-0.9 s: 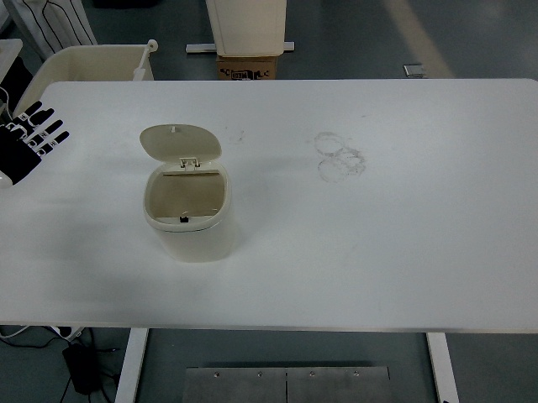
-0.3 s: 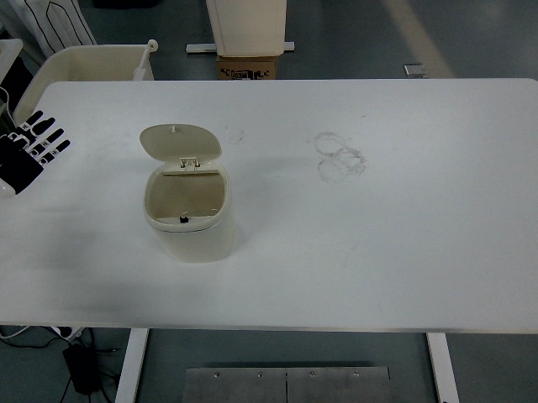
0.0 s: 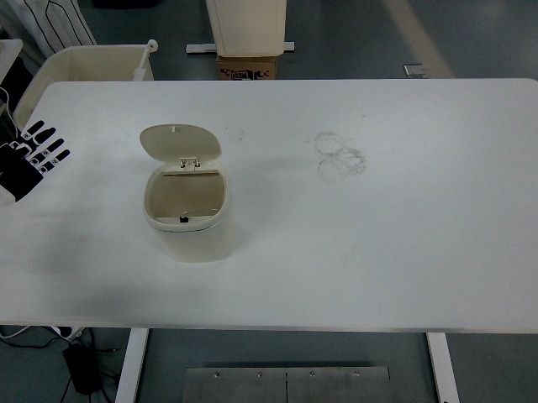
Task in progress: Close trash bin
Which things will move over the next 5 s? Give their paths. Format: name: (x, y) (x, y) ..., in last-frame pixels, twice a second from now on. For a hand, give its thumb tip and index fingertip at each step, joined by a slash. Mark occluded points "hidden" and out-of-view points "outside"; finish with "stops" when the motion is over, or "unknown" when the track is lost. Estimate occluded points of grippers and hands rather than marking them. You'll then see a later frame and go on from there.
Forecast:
cream trash bin lid: (181, 144) (181, 144) (181, 144) (181, 144) (181, 144) (181, 144) (181, 144) (181, 144) (181, 144) (180, 156) (182, 175)
black and white robot hand: (55, 129)/(43, 122) (54, 115)/(41, 106) (51, 109)/(40, 101) (50, 106)/(38, 97) (47, 105)/(37, 93) (54, 98)/(48, 76) (91, 75)/(85, 45) (136, 105)/(147, 63) (164, 147)/(192, 98) (176, 183)/(214, 131) (166, 207)/(210, 154)

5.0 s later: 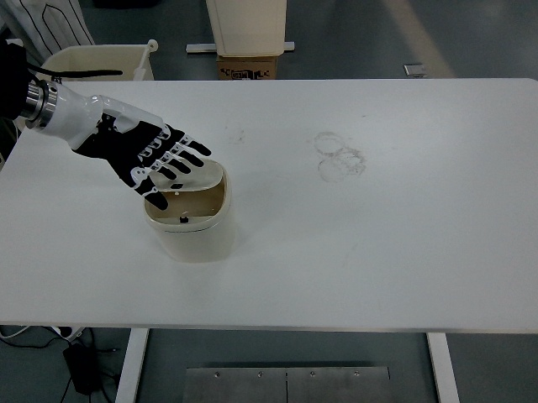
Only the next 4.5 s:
cream trash bin lid: (182, 175) (185, 187) (186, 190) stops
black and white robot hand: (166, 207)/(210, 154) (171, 224)/(216, 172) (174, 229)/(219, 177) (174, 235)/(219, 184) (174, 237)/(219, 186) (174, 229)/(219, 178) (178, 182)/(221, 128) (186, 84)/(215, 29) outside (38, 36)/(22, 5)

